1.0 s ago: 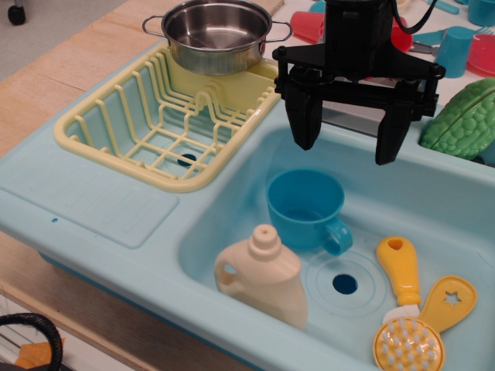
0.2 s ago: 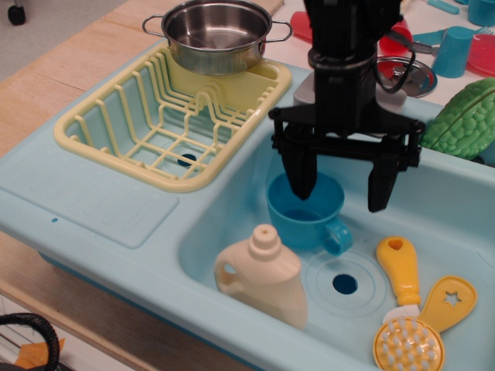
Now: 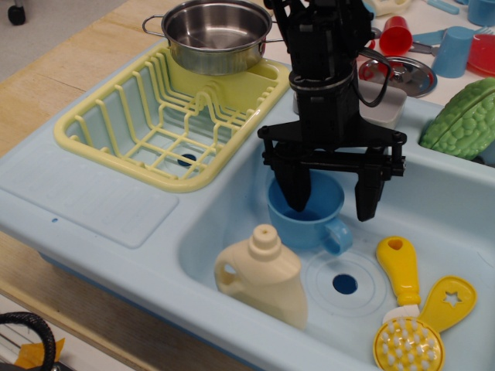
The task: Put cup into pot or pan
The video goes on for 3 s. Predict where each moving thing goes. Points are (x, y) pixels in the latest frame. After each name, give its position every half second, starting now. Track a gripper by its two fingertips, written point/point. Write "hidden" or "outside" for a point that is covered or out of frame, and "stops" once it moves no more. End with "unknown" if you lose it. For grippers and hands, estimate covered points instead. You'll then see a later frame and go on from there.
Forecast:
blue plastic cup with handle: (308, 212) (303, 196) (285, 145) (261, 37) (254, 0) (203, 0) (200, 2)
black robot gripper: (299, 211)/(364, 221) (319, 209)/(346, 216) (316, 158)/(333, 165) (292, 59)/(309, 64) outside outside (212, 4)/(227, 8)

